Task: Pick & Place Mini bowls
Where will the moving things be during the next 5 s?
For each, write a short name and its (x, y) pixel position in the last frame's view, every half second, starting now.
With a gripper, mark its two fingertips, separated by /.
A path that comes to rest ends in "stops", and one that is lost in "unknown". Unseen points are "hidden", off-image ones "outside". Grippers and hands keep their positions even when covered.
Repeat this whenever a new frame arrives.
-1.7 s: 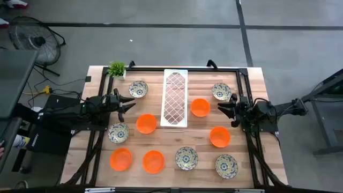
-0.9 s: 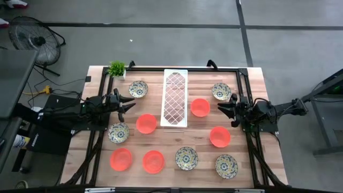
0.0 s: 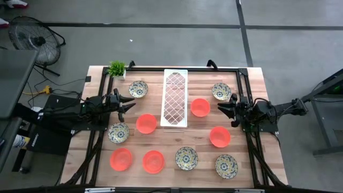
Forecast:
robot's right gripper: (218, 107)/(218, 104) (218, 107)/(218, 104) (218, 107)/(218, 104) (218, 107)/(218, 104) (218, 107)/(218, 104) (218, 107)/(218, 104) (218, 106)/(218, 103) (219, 102)/(219, 100) (226, 89)/(227, 87) (233, 80)/(236, 79) (235, 86)/(238, 86)

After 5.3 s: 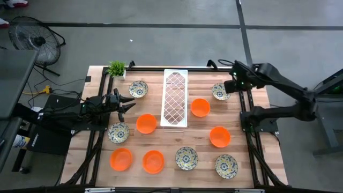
blue patterned mini bowl: (221, 92) (221, 92) (221, 92) (221, 92) (221, 92) (221, 92) (221, 92) (221, 90) (219, 86) (206, 83) (191, 79)
robot's right gripper: (235, 88)/(238, 87) (230, 89)/(237, 88) (225, 96)/(231, 96) (226, 94)/(232, 95) (226, 93)/(232, 94) (225, 94)/(231, 96) (226, 95)/(229, 96) (227, 95)/(227, 95) (225, 89)/(225, 89) (218, 73)/(218, 73) (197, 68)/(197, 68)

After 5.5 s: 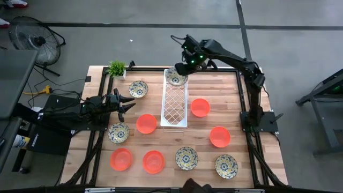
robot's right gripper: (183, 76)/(183, 76) (183, 78)/(184, 78) (183, 78)/(183, 78) (182, 79)/(182, 79) (181, 78)/(184, 77) (183, 73)/(186, 72) (188, 69)/(191, 68) (200, 71)/(203, 69) (210, 77)/(212, 74) (217, 93)/(218, 86) (225, 108)/(226, 101)

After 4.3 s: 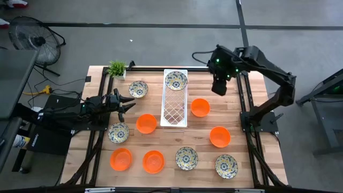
orange mini bowl: (200, 108) (200, 108) (200, 108) (200, 108) (200, 108) (200, 108) (201, 107) (201, 107) hidden hidden (189, 104)
robot's right gripper: (213, 85)/(214, 80) (223, 103)/(224, 96) (225, 113)/(225, 106) (213, 118)/(211, 110) (203, 119)/(202, 112) (203, 118)/(203, 111) (203, 117)/(203, 111) (203, 116)/(203, 114) (206, 114)/(206, 114) (203, 110)/(203, 110) (190, 116)/(190, 116)

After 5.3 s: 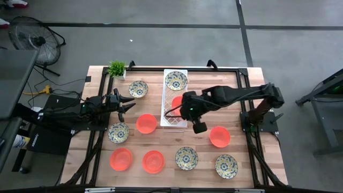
orange mini bowl: (183, 107) hidden hidden (175, 104) stops
robot's right gripper: (185, 118)/(185, 118) (176, 114)/(176, 114) (176, 116)/(176, 116) (174, 115)/(174, 115) (174, 116)/(174, 116) (175, 116)/(175, 114) (178, 114)/(178, 110) (203, 114)/(205, 110) (218, 129)/(221, 127) (223, 135)/(226, 133) (225, 135)/(228, 133)

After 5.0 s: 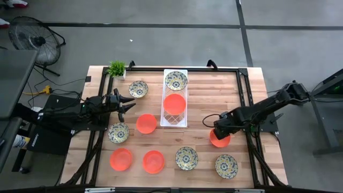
orange mini bowl: (220, 137) (220, 137) (220, 137) (218, 138) (217, 137) (212, 124) (196, 107) (178, 100) (175, 99) (175, 100) (175, 101)
robot's right gripper: (225, 135)/(228, 133) (224, 136)/(228, 134) (225, 136)/(228, 134) (226, 135)/(226, 135) (226, 134)/(226, 134) (221, 120)/(221, 120) (203, 101)/(203, 101) (184, 94)/(184, 94) (185, 95)/(185, 95) (185, 98)/(185, 98) (185, 98)/(185, 98)

